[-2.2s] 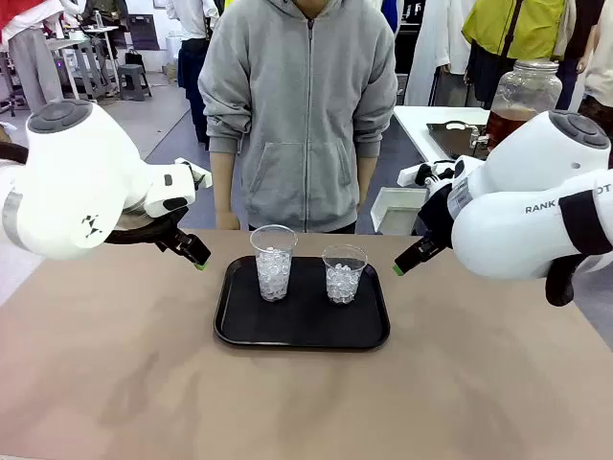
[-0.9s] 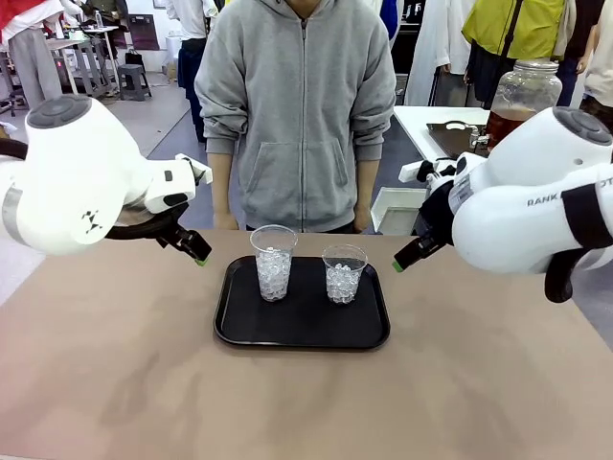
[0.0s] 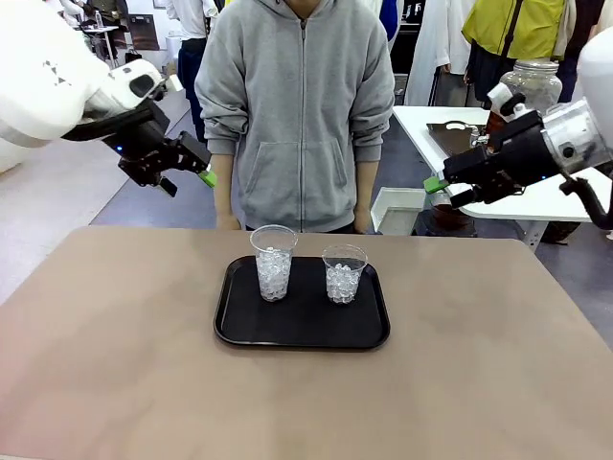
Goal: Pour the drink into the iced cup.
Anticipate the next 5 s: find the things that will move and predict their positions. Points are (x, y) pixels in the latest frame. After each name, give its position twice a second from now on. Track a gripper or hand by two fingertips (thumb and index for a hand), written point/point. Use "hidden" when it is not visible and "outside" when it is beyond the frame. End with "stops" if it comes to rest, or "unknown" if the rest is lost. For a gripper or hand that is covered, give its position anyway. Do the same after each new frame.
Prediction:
hand on the left: (239, 233)/(232, 241) (245, 233)/(237, 241) (255, 232)/(247, 241) (263, 232)/(255, 241) (268, 231)/(260, 240) (272, 230)/(265, 239) (275, 229)/(269, 237) (277, 226)/(270, 234) (276, 223)/(269, 230) (271, 223)/(264, 228) (264, 224)/(257, 230)
hand on the right: (355, 227)/(360, 234) (360, 229)/(364, 235) (371, 228)/(375, 234) (377, 228)/(383, 235) (391, 229)/(397, 234) (407, 230)/(414, 233) (408, 226)/(412, 229) (350, 203)/(336, 213) (309, 197)/(284, 215) (304, 205)/(279, 227) (307, 206)/(282, 228)
robot's left gripper: (213, 183)/(177, 191) (201, 183)/(170, 202) (203, 185)/(171, 203) (185, 168)/(164, 199) (178, 178)/(168, 215) (181, 173)/(175, 211) stops
robot's right gripper: (450, 205)/(425, 188) (445, 219)/(427, 196) (450, 220)/(431, 197) (447, 219)/(442, 181) (450, 235)/(452, 194) (443, 237)/(448, 195) stops

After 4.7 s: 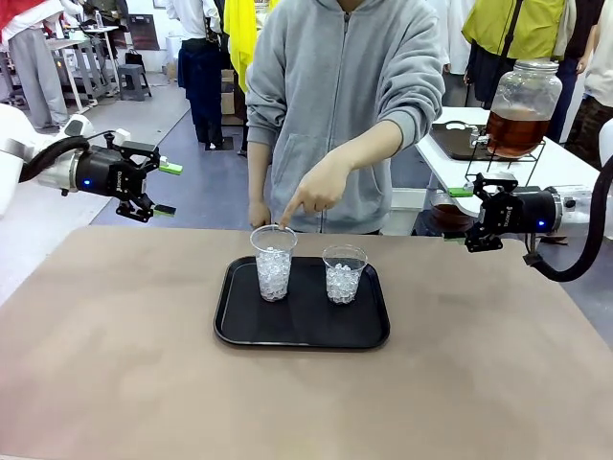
hand on the left: (269, 223)/(262, 229) (261, 225)/(254, 231) (261, 225)/(254, 231) (259, 225)/(253, 231) (257, 226)/(251, 231) (255, 226)/(248, 231) stops
robot's left gripper: (182, 174)/(176, 211) (182, 178)/(178, 209) (181, 200)/(185, 215) (181, 199)/(183, 215) (188, 230)/(199, 220) (199, 243)/(208, 226) (199, 246)/(209, 228) (214, 263)/(222, 237) (228, 263)/(231, 237) (236, 274)/(240, 248) (242, 273)/(246, 247)

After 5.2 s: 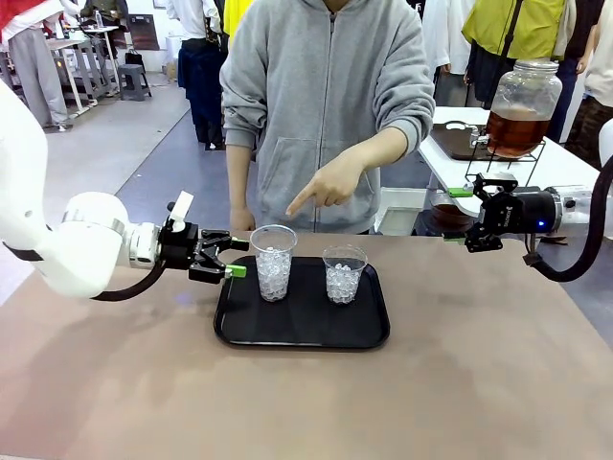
tall clear plastic cup with ice: (274, 264) (274, 264) (274, 264) (274, 264) (274, 264) (274, 264) (274, 262) (275, 251) (283, 227) (290, 207) (289, 202)
hand on the right: (314, 196)/(287, 214) (369, 211)/(374, 216) (371, 218)/(375, 223) (373, 225)/(377, 230) (374, 229)/(378, 235) (374, 229)/(378, 235) (375, 229)/(379, 235) (375, 229)/(380, 235) (375, 230)/(381, 237) (375, 232)/(380, 238) (367, 229)/(373, 234)
robot's left gripper: (246, 273)/(250, 248) (252, 273)/(256, 248) (259, 273)/(263, 249) (265, 275)/(270, 250) (271, 279)/(276, 255) (281, 278)/(284, 254) (285, 276)/(286, 256) (286, 262)/(286, 243) (296, 225)/(294, 207) (304, 207)/(301, 189) (304, 203)/(300, 185)

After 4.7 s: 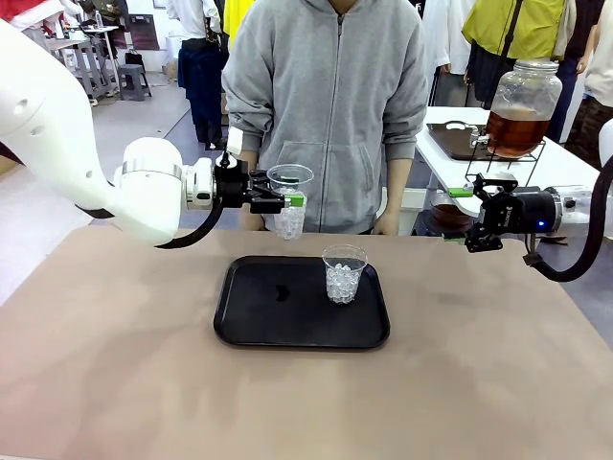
hand on the left: (262, 229)/(256, 238) (262, 228)/(256, 236) (263, 227)/(256, 234) (265, 226)/(258, 231) (270, 225)/(263, 231) (273, 225)/(267, 231) (271, 225)/(265, 231) (268, 225)/(262, 231) stops
hand on the right: (374, 232)/(379, 238) (363, 227)/(369, 232) (337, 168)/(326, 163) (304, 158)/(284, 156) (294, 167)/(274, 169) (293, 168)/(274, 171) (293, 167)/(274, 170) (292, 166)/(273, 170) (294, 166)/(274, 169) (300, 164)/(282, 168) (300, 162)/(283, 165)
robot's left gripper: (304, 203)/(300, 185) (304, 204)/(300, 187) (303, 204)/(300, 187) (303, 204)/(300, 187) (303, 204)/(300, 187) (304, 204)/(300, 187) (304, 204)/(300, 187) (304, 204)/(300, 187) (300, 207)/(295, 186) (279, 208)/(276, 190) (233, 227)/(235, 205)

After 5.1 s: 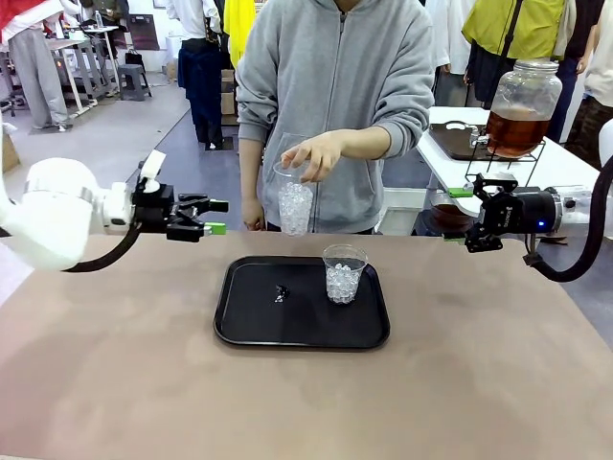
tall clear plastic cup with ice: (295, 197) (295, 198) (298, 199) (301, 200) (331, 193) (380, 173) (430, 144) (443, 151) (455, 159) (458, 160) (461, 160)
hand on the left: (263, 225)/(258, 231) (264, 225)/(259, 231) (264, 227)/(258, 232) (264, 228)/(258, 234) (295, 224)/(287, 233) (390, 165)/(397, 169) (443, 129)/(449, 132) (463, 116)/(468, 117) (482, 103)/(487, 102) (486, 107)/(490, 104) (491, 111)/(493, 106)
hand on the right: (300, 161)/(283, 165) (301, 162)/(284, 166) (305, 164)/(288, 168) (309, 166)/(293, 169) (337, 161)/(322, 160) (374, 141)/(368, 149) outside outside (457, 145)/(454, 158) (463, 145)/(457, 159) (468, 146)/(459, 161)
robot's left gripper: (227, 230)/(230, 208) (208, 237)/(213, 213) stops

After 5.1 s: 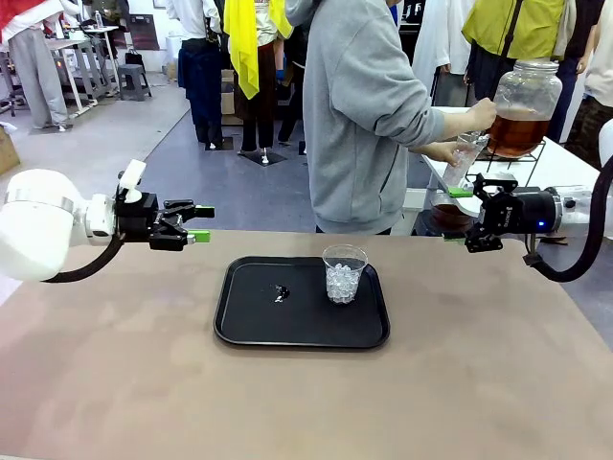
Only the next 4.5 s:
tall clear plastic cup with ice: (462, 160) (461, 159) (461, 159) (461, 159) (461, 159) (461, 159) (461, 159) (460, 159) (453, 161) (443, 165)
hand on the left: (491, 112)/(493, 106) (497, 118)/(501, 112) (499, 119)/(503, 114) (499, 119)/(503, 114) (499, 118)/(503, 113) (499, 117)/(504, 111) (491, 116)/(495, 112) (484, 117)/(488, 114) (484, 124)/(488, 122) (484, 139)/(488, 138)
hand on the right: (469, 146)/(460, 161) (468, 146)/(459, 161) (468, 146)/(459, 161) (468, 146)/(459, 161) (468, 146)/(459, 161) (468, 146)/(459, 162) (467, 145)/(458, 161) (464, 145)/(457, 161) (457, 148)/(452, 162) (445, 152)/(440, 167)

